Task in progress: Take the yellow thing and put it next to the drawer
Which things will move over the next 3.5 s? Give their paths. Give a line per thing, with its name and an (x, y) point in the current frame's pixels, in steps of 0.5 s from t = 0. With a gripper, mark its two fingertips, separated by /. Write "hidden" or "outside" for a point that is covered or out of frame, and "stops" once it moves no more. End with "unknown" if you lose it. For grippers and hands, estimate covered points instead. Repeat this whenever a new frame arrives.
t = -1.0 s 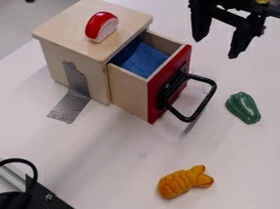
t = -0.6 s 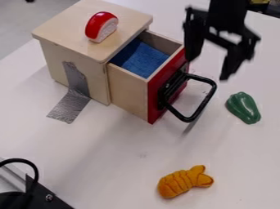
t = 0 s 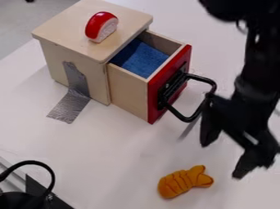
yellow plush shrimp: (185, 182) (185, 184) (183, 198) (161, 178) (74, 167) (44, 157) (45, 129) (60, 128)
black robot gripper: (205, 146)/(236, 178) (180, 175)/(205, 206) (167, 192)/(191, 207) (151, 176)/(166, 192) (65, 166)/(79, 181) (33, 156)/(44, 169) (35, 129)/(46, 140) (40, 124)/(62, 137)

